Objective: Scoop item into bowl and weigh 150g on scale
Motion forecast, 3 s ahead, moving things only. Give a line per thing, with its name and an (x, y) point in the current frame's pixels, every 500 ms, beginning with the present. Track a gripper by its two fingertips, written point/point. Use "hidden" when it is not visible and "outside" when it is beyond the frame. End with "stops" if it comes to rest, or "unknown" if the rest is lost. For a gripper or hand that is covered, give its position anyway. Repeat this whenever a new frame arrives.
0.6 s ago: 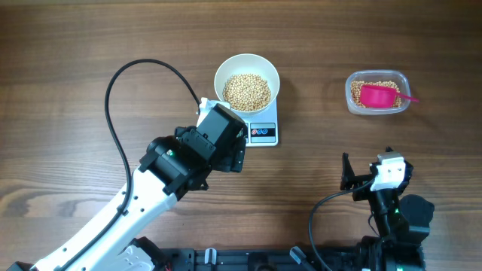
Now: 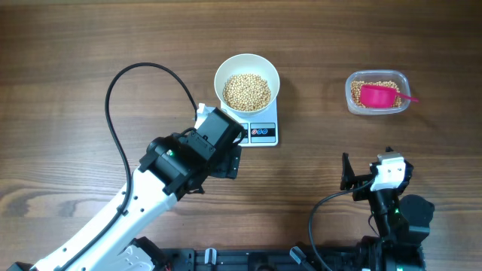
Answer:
robot's left gripper: (189, 147)/(230, 156) (159, 126)/(198, 121) (120, 144)/(152, 131) (126, 149)/(156, 139) (131, 147)/(163, 140) stops

